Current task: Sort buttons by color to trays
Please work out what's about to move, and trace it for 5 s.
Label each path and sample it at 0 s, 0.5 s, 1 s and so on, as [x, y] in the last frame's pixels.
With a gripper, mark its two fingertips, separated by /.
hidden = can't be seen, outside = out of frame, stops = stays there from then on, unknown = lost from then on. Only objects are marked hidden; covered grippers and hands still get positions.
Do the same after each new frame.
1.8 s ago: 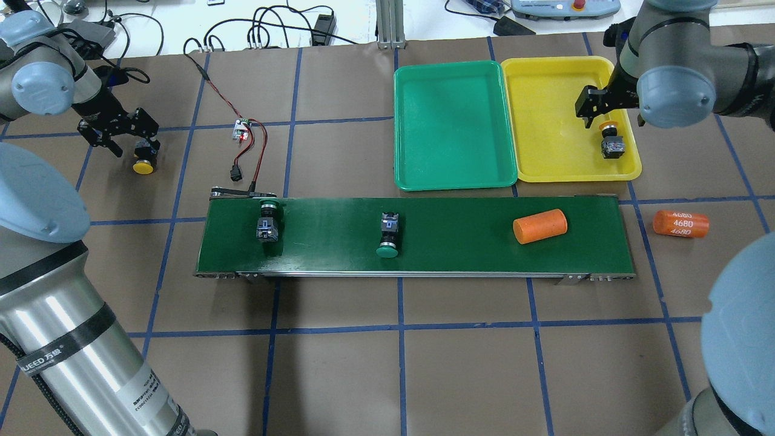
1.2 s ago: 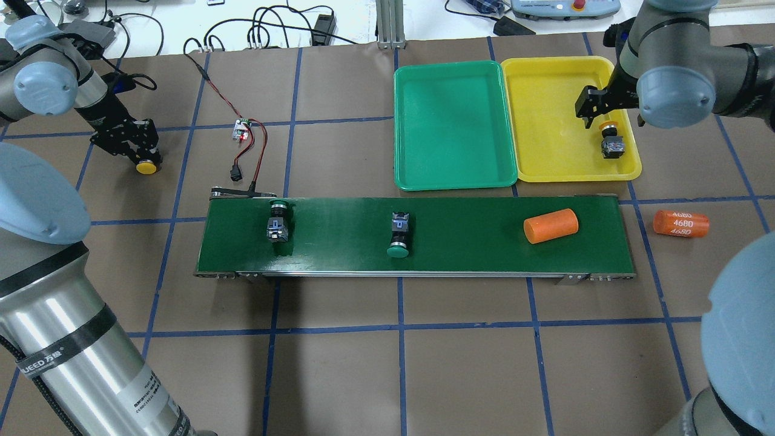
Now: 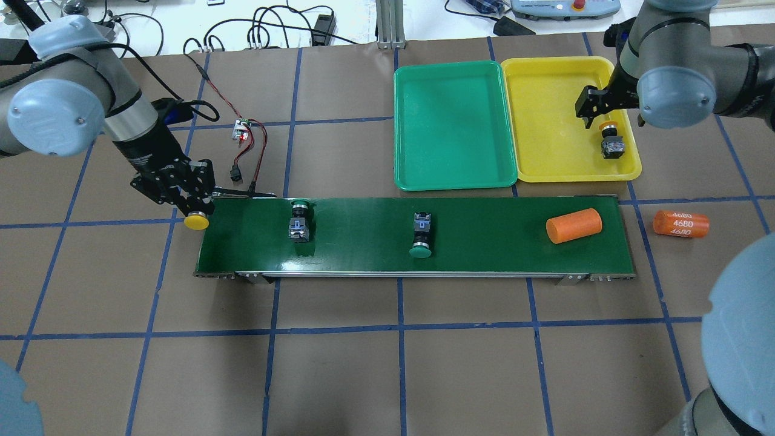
yellow push button: [195, 208] [221, 220] [235, 228] [245, 231] [253, 231] [261, 231] [272, 231] [281, 231] [290, 231] [299, 231] [309, 231]
green push button: [421, 235] [430, 235] [441, 235] [450, 235] [458, 235] [468, 235] [478, 235] [488, 235] [498, 234] [494, 191] [490, 148]
green push button: [299, 222] [307, 221] [317, 220] [326, 220] [334, 220] [343, 220] [353, 220] [363, 220] [372, 220] [382, 220] [392, 220]
plain orange cylinder: [574, 225] [582, 225] [593, 225] [603, 225] [612, 225] [622, 225] [633, 220] [633, 211] [632, 201] stops
robot's left gripper: [197, 216]/[215, 213] [220, 225]/[238, 224] [209, 210]/[244, 207] [211, 149]/[262, 145] [205, 117]/[263, 117] [200, 120]/[259, 119] [197, 118]/[256, 116] [189, 115]/[249, 113] [177, 102]/[238, 99] [171, 101]/[233, 99] [159, 100]/[223, 99]
robot's right gripper: [589, 124]/[637, 122] [589, 123]/[638, 121] [594, 119]/[645, 118] [566, 120]/[621, 119] [540, 146]/[594, 150] [505, 168]/[556, 170] [478, 190]/[527, 192] [471, 211]/[518, 214] [481, 226]/[511, 228] [493, 213]/[510, 214] [489, 135]/[505, 137]

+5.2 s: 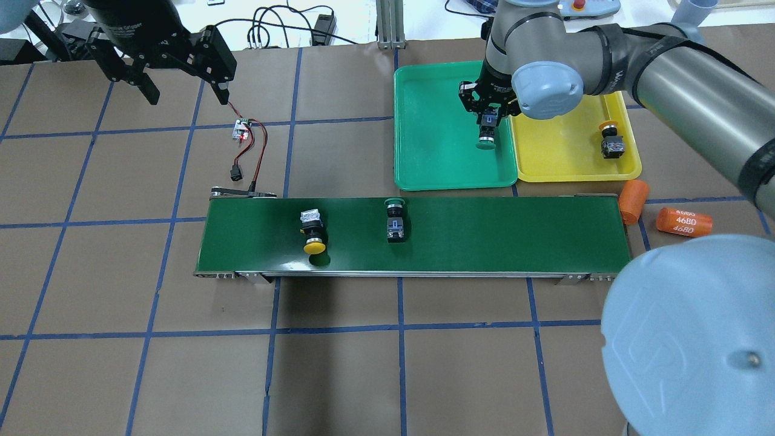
yellow push button: [314, 231] [322, 231] [331, 231] [342, 231] [351, 231] [360, 231] [370, 231] [380, 231] [389, 231] [399, 231] [409, 231]
green push button: [488, 128] [483, 136] [477, 144] [477, 144] [477, 144] [477, 144] hidden hidden hidden hidden hidden
green push button: [396, 220] [405, 220] [414, 220] [424, 220] [434, 220] [443, 220] [453, 220] [462, 220] [470, 220] [479, 201] [482, 151]
robot's left gripper: [159, 100]/[223, 100] [160, 100]/[224, 100] [161, 102]/[225, 101] [164, 103]/[228, 102] [166, 103]/[229, 102] [165, 103]/[228, 102] [174, 112]/[235, 111] [176, 118]/[237, 117] stops
robot's right gripper: [481, 122]/[497, 123] [476, 129]/[491, 130] [471, 121]/[508, 124] [487, 142]/[536, 147] [489, 175]/[539, 180] [476, 185]/[526, 189] [452, 204]/[501, 205] [445, 215]/[492, 216] [450, 220]/[492, 221] [467, 218]/[484, 218] [475, 145]/[491, 145]

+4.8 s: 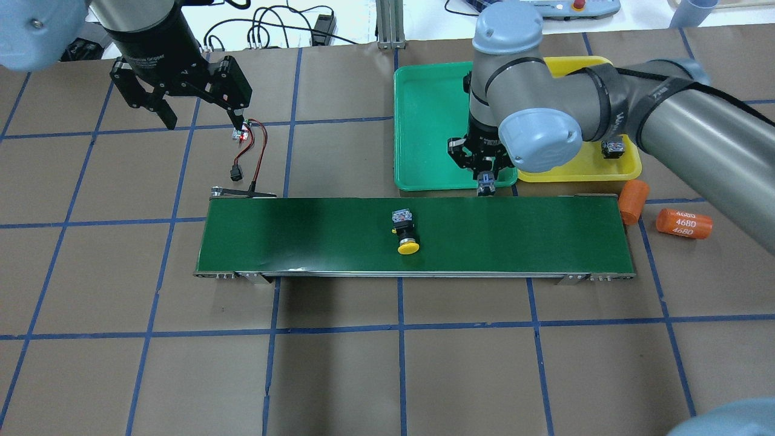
yellow push button: [406, 231] [415, 231] [426, 231] [435, 231] [446, 231] [457, 231] [465, 231] [474, 231] [480, 232] [484, 234] [501, 202]
green push button: [486, 176] [474, 123] [458, 130] [442, 121] stops
robot's right gripper: [477, 178]/[493, 178] [462, 116]/[477, 116] [454, 115]/[474, 115] [452, 107]/[498, 108] [487, 145]/[540, 148] [495, 192]/[548, 196] [466, 202]/[516, 203] [452, 214]/[499, 214] [454, 226]/[498, 224] [468, 231]/[489, 230] [484, 197]/[507, 196]

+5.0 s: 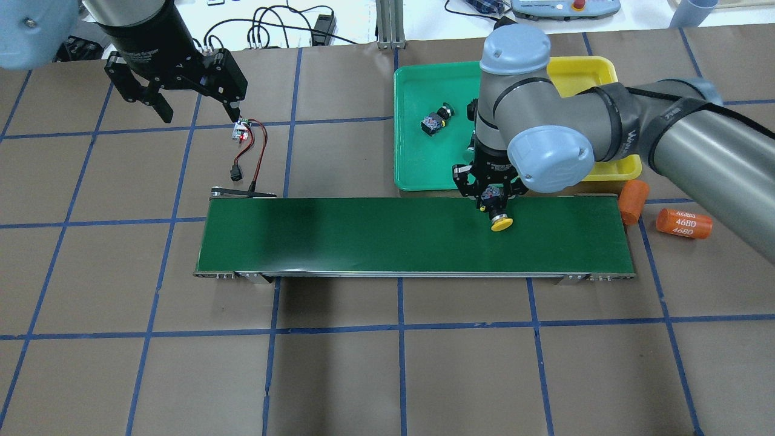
yellow push button: [496, 208] [546, 142] [579, 124] [580, 132] [572, 145] stops
robot's right gripper: [480, 205]/[502, 204] [536, 133]/[558, 133] [567, 121]/[589, 120] [566, 129]/[588, 127] [560, 130]/[604, 125] [581, 118]/[637, 114] [560, 161]/[623, 156] [552, 175]/[614, 170] [557, 165]/[621, 159] stops

